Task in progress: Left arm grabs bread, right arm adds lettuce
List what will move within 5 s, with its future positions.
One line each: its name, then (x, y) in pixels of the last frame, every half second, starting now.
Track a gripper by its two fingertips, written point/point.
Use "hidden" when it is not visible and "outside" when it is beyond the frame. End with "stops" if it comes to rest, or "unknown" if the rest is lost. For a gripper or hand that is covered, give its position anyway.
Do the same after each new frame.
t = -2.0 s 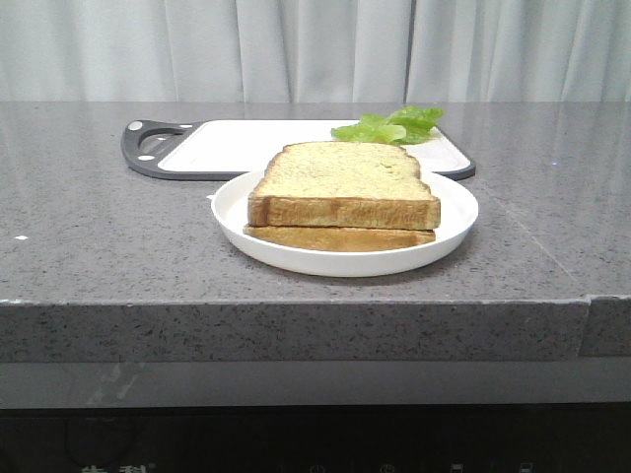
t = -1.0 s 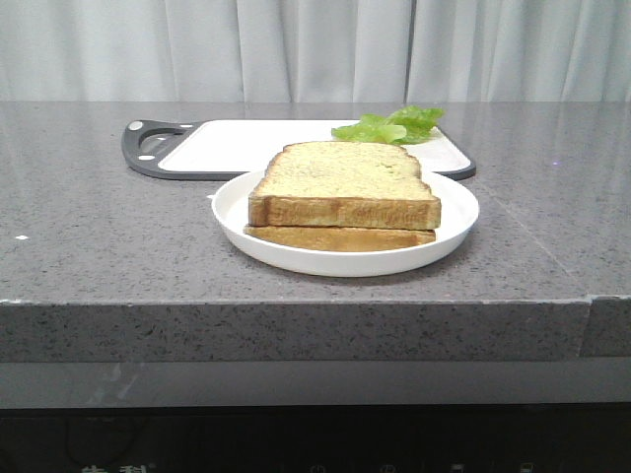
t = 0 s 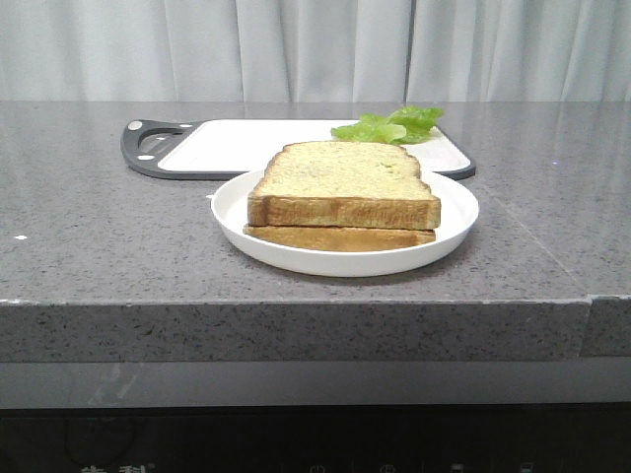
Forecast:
thick bread slice: (343, 184) (343, 184) (343, 184) (343, 184) (343, 184) (343, 184) (341, 181) (220, 64) (81, 27) (22, 35) (23, 34)
robot's left gripper: outside outside outside (184, 97)/(231, 73) (267, 158)/(303, 139) (272, 183)/(302, 168) (286, 170)/(290, 168) outside outside outside outside
robot's right gripper: outside outside outside outside outside outside outside outside outside (483, 58)/(520, 77) (430, 93)/(459, 112)

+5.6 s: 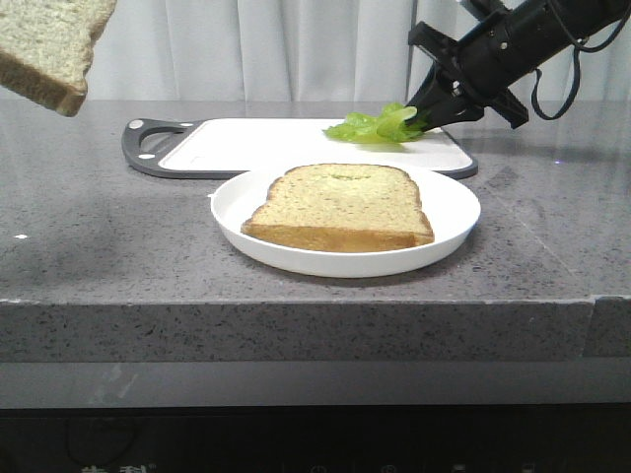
thick bread slice: (24, 33) (24, 33) (24, 33) (24, 33) (24, 33) (26, 31) (80, 25) (266, 63) (333, 145) (325, 156) (325, 156)
green lettuce leaf: (380, 126) (381, 94) (380, 31) (334, 37) (322, 112) (325, 173) (329, 178) (329, 181) (328, 193) stops
robot's left gripper: outside outside outside outside outside outside outside outside (269, 124)/(272, 120) (257, 149)/(283, 111) (40, 63)/(77, 30)
robot's right gripper: (408, 115)/(422, 125) (412, 91)/(414, 93) outside (405, 3)/(406, 7) (386, 81)/(388, 85) (379, 126)/(392, 149) (454, 92)/(484, 124) outside/(557, 7) outside/(562, 16) outside/(567, 25) outside

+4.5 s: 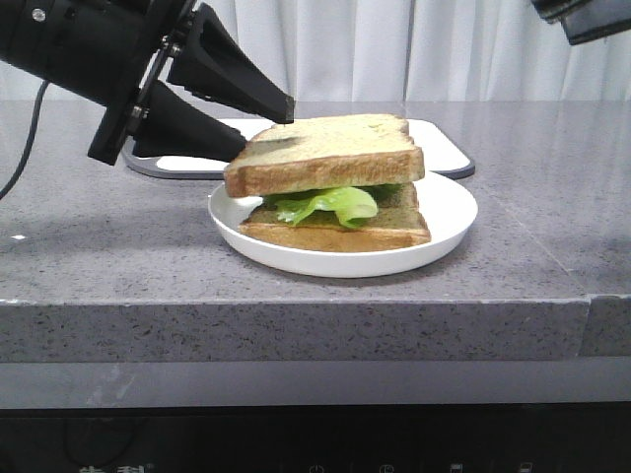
robot's left gripper: (257, 149)/(283, 111) (40, 63)/(77, 30) outside stops
robot's right gripper: outside/(567, 25) outside outside stops

